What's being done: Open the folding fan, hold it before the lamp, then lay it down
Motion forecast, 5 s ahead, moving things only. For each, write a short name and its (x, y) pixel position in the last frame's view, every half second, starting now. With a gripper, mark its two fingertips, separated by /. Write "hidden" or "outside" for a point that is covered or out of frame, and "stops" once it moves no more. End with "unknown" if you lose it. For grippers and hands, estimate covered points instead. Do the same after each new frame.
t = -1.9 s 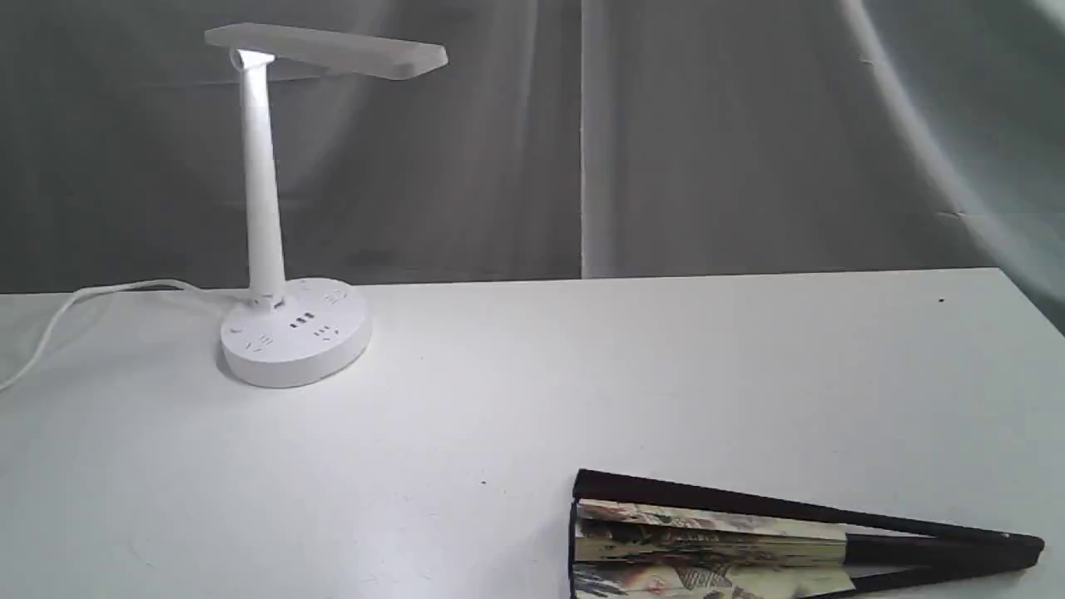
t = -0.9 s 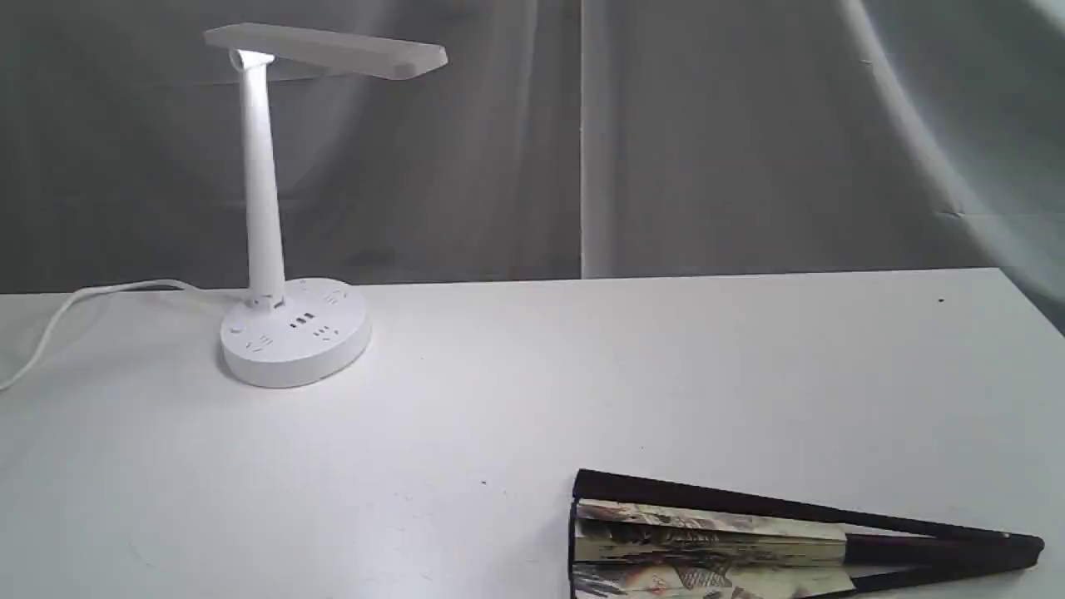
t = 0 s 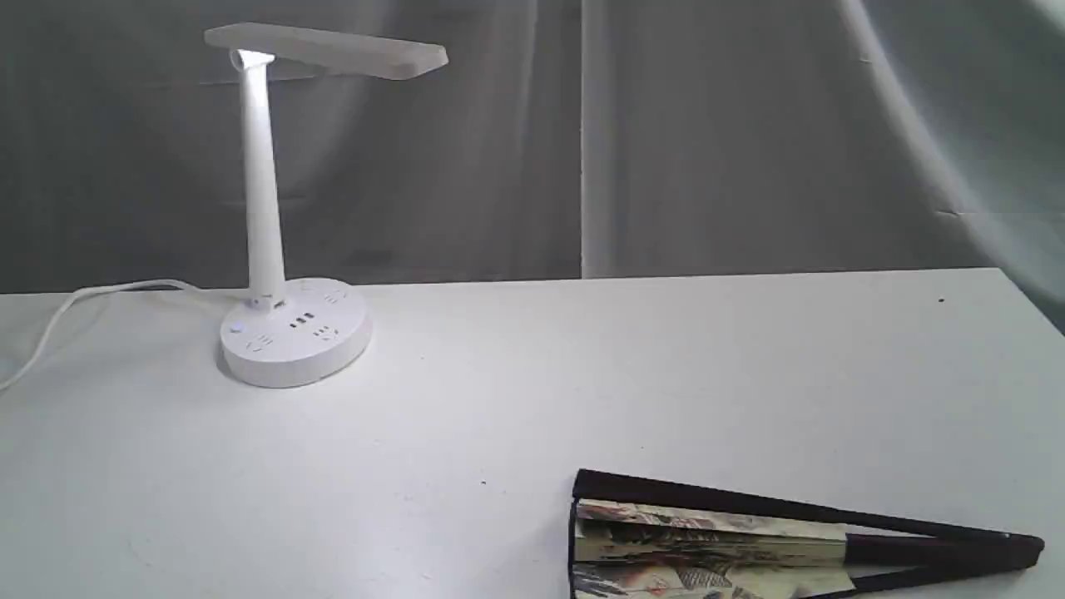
painted folding fan: (770, 544) (770, 544) (770, 544) (770, 544) (770, 544) (770, 544) (771, 543) (762, 532) (708, 483) (679, 452) (639, 435)
robot's left gripper: outside (39, 378)/(39, 378) (148, 417)/(148, 417) (123, 443)/(123, 443) (118, 458)/(118, 458) (118, 458)/(118, 458) (118, 458)/(118, 458) (118, 458)/(118, 458) (118, 458)/(118, 458) (130, 468)/(130, 468) (221, 495)/(222, 495)
robot's right gripper: outside outside outside (912, 362)/(912, 362) (823, 432)/(823, 432) (773, 486)/(786, 480) (752, 519)/(791, 499) (749, 517)/(776, 503) (739, 494)/(753, 489) (712, 429)/(717, 429) (681, 411)/(686, 412)

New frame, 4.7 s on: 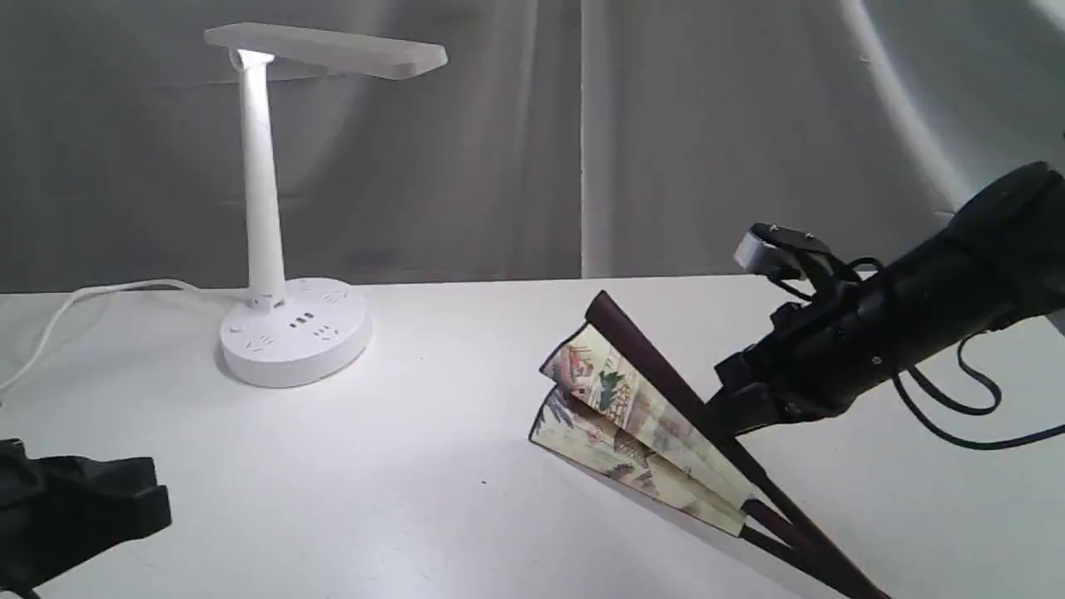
painted folding fan: (674, 444) (616, 429) (577, 403) (547, 375) (540, 352) (539, 334) stops
robot's left gripper: (149, 475)/(149, 475) (250, 495)/(250, 495) (349, 551)/(349, 551) (345, 466)/(345, 466) (336, 405)/(347, 361) (396, 405)/(401, 347) (441, 355)/(440, 298) (440, 379)/(441, 323) (432, 363)/(428, 305) (454, 343)/(452, 286) (456, 375)/(455, 318)
robot's right gripper: (708, 427)/(714, 427) (660, 401)/(664, 402) (632, 365)/(635, 367) (600, 336)/(602, 340) (599, 309)/(601, 313) (600, 295)/(601, 301) stops

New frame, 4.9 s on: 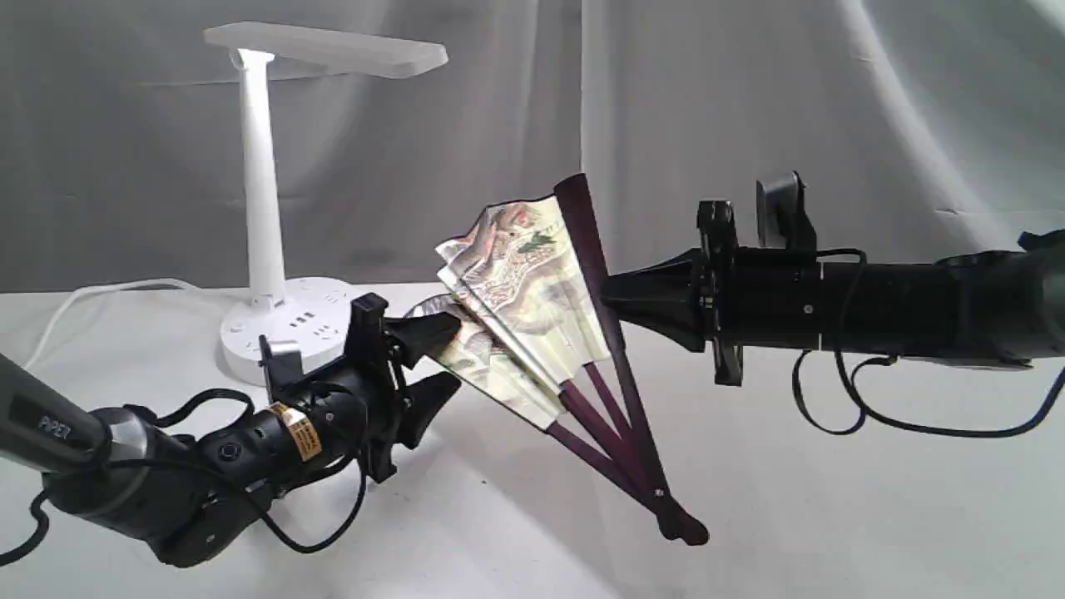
painted folding fan: (541, 333) (542, 334) (543, 335) (544, 339) (545, 358) (552, 382) (559, 398) (565, 398) (585, 408) (606, 417) (611, 418)
robot's left gripper: (456, 376)/(456, 318) (456, 357)/(452, 307) (456, 344)/(454, 322) (456, 337)/(455, 328) (461, 323)/(461, 321) (455, 344)/(455, 343) (464, 348)/(464, 346) (468, 329)/(468, 327) (496, 334)/(496, 332) (526, 346)/(526, 345) (527, 342)/(527, 340)
robot's right gripper: (600, 293)/(601, 298) (600, 293)/(601, 298) (600, 293)/(601, 298) (600, 296)/(602, 302) (600, 307)/(602, 314) (592, 280)/(609, 341) (622, 282)/(643, 345) (653, 290)/(676, 352) (635, 294)/(657, 357) (627, 301)/(646, 356) (636, 325)/(637, 329)

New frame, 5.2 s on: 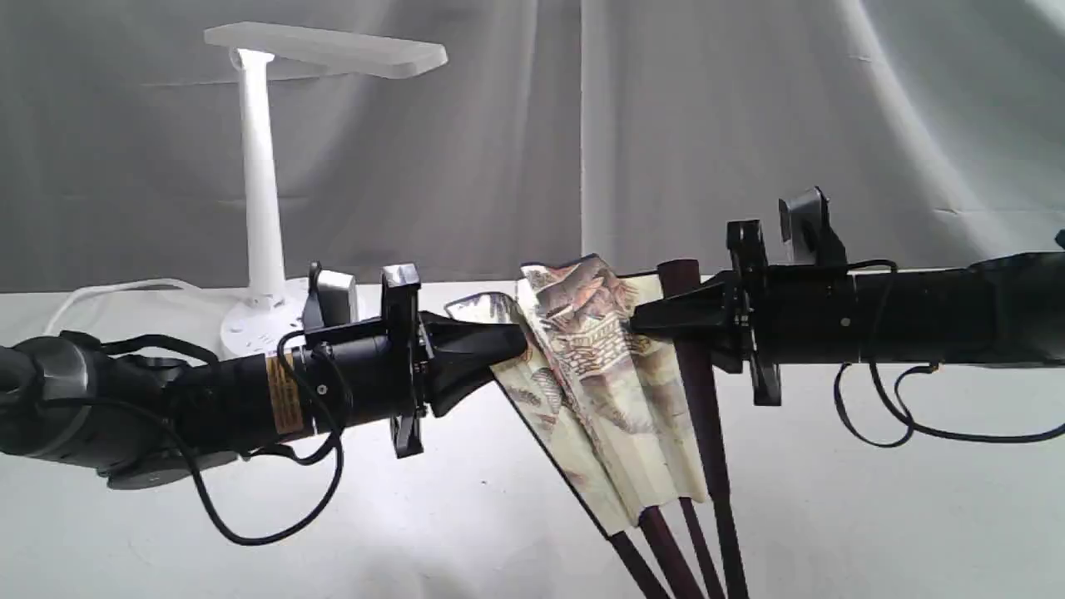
painted folding fan: (611, 418) (609, 411) (600, 391) (592, 369) (590, 344) (597, 318) (605, 294) (594, 282) (583, 273) (573, 266) (569, 241)
robot's left gripper: (527, 344)/(527, 342) (525, 338)/(525, 336) (516, 323)/(516, 321) (465, 319)/(465, 317) (411, 320)/(411, 318) (376, 315)/(376, 313) (338, 301)/(338, 300) (306, 324)/(306, 322) (270, 331)/(269, 329) (258, 328)/(257, 326) (252, 312)/(251, 310)
robot's right gripper: (636, 324)/(637, 327) (635, 312)/(636, 315) (636, 286)/(637, 290) (679, 265)/(679, 268) (736, 253)/(736, 256) (798, 243)/(798, 247) (855, 238)/(855, 241) (880, 236)/(879, 240) (880, 244)/(880, 248) (883, 244)/(882, 247) (894, 207)/(893, 211)

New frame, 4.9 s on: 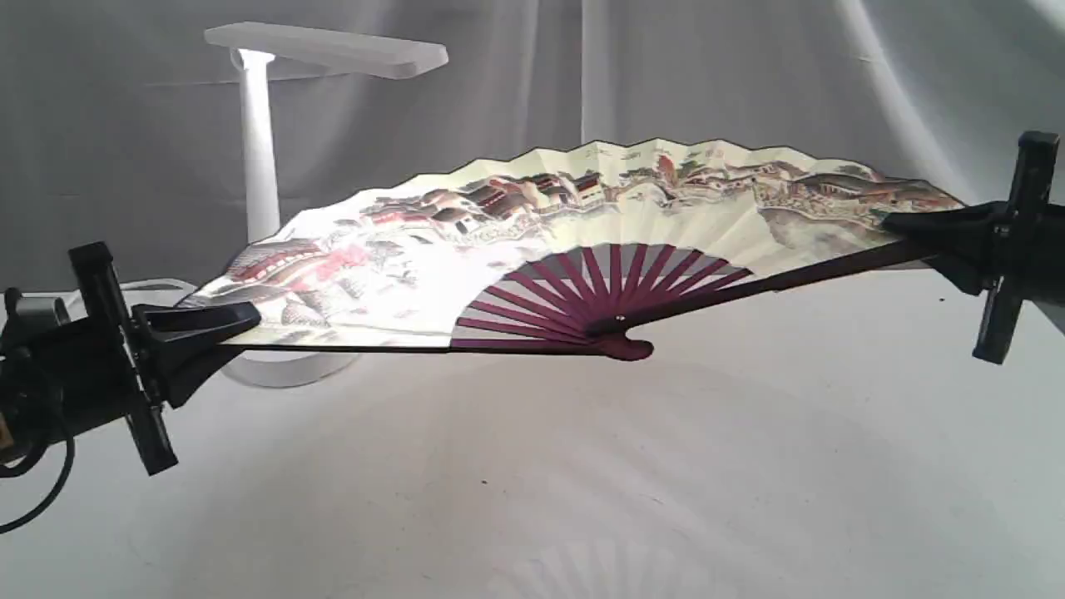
painted folding fan: (569, 250) (567, 206) (563, 168) (566, 153) (566, 151) (566, 151) (570, 163) (579, 250) (598, 367) (605, 448) (611, 473)
robot's left gripper: (253, 316)/(253, 314) (230, 258)/(230, 256) (208, 208)/(207, 206) (205, 200)/(204, 198) (203, 197)/(203, 195) (203, 197)/(203, 195) (209, 208)/(209, 206) (222, 259)/(222, 257) (259, 400)/(259, 398) (268, 509)/(268, 507) (268, 519)/(269, 507)
robot's right gripper: (889, 222)/(889, 225) (898, 190)/(898, 194) (903, 169)/(902, 173) (913, 141)/(912, 145) (913, 141)/(912, 145) (914, 141)/(913, 145) (916, 142)/(916, 146) (901, 225)/(901, 229) (908, 343)/(908, 346) (913, 449)/(915, 455) (918, 456)/(921, 466)

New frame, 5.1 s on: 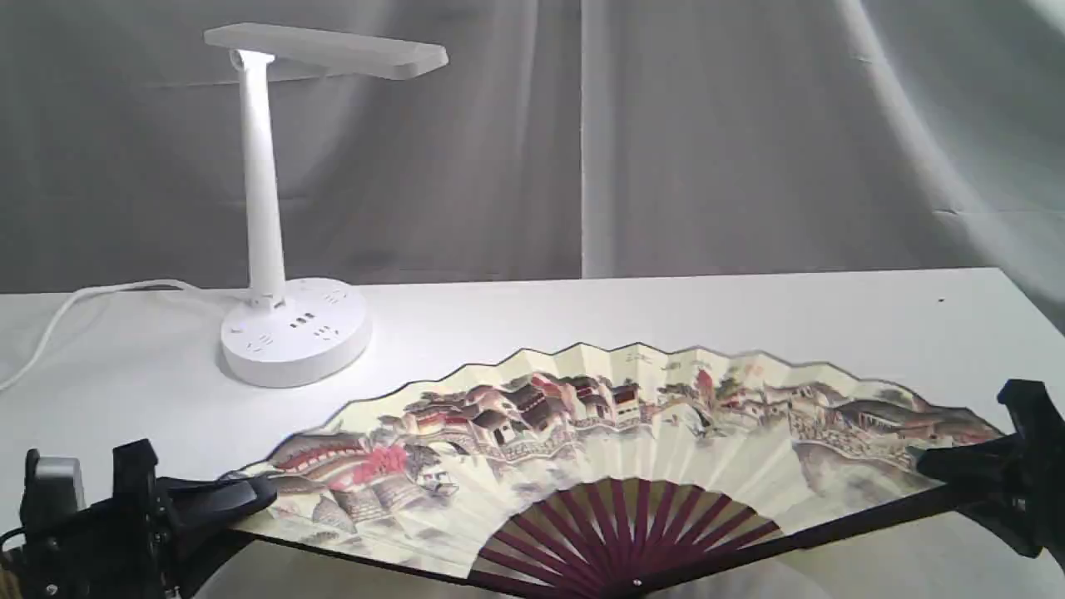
painted folding fan: (612, 476) (653, 476) (666, 466) (659, 470) (652, 474) stops
robot's left gripper: (268, 525)/(269, 500) (251, 514)/(268, 462) (230, 470)/(261, 441) (232, 461)/(254, 446) (237, 447)/(237, 447) (168, 477)/(169, 477) (106, 492)/(106, 492) (106, 492)/(106, 492) (106, 492)/(106, 492) (101, 513)/(101, 513) (111, 510)/(112, 510)
robot's right gripper: (922, 461)/(931, 483) (909, 463)/(970, 525) (945, 422)/(1029, 431) (991, 427)/outside (995, 418)/(995, 418) outside (814, 299)/(814, 299) (873, 328)/(873, 328) (1007, 371)/(1007, 371) outside outside

